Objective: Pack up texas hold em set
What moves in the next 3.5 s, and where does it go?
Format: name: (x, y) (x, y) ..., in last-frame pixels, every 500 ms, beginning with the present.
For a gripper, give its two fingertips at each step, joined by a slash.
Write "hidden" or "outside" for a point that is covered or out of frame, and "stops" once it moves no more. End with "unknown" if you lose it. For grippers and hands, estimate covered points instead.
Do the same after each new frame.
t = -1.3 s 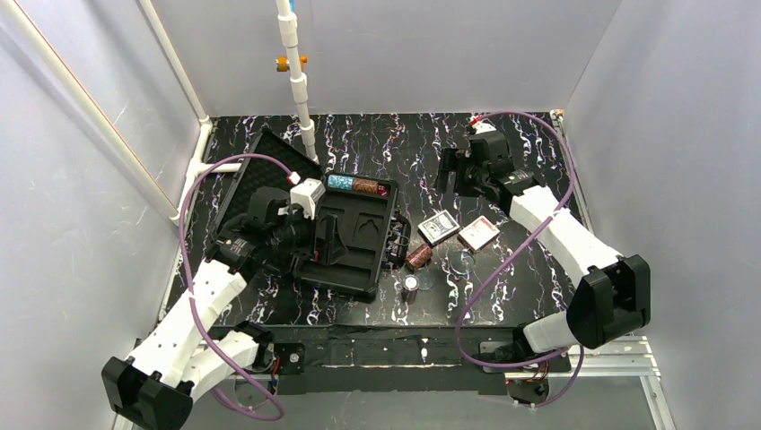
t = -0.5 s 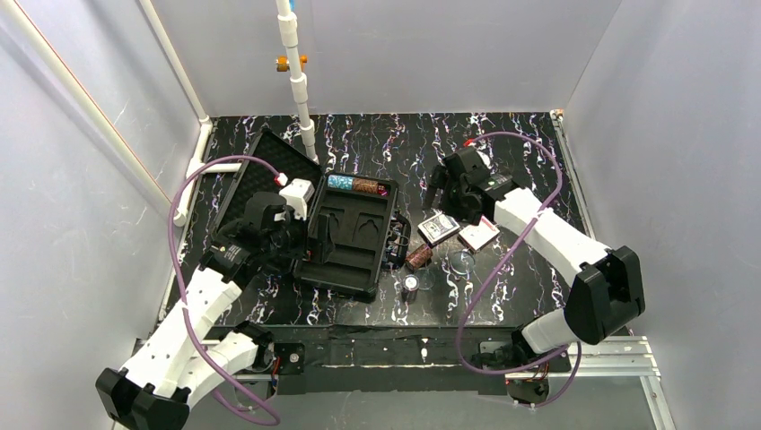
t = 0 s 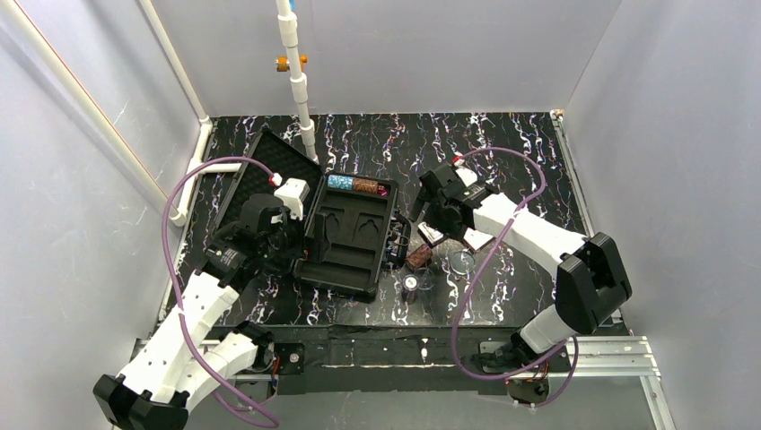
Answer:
right gripper: (413, 221)/(433, 234) (406, 239)/(428, 253) (405, 247)/(428, 261) (406, 250)/(427, 261) (407, 252)/(426, 261) (408, 252)/(428, 257) (411, 250)/(430, 252) (414, 247)/(433, 247)

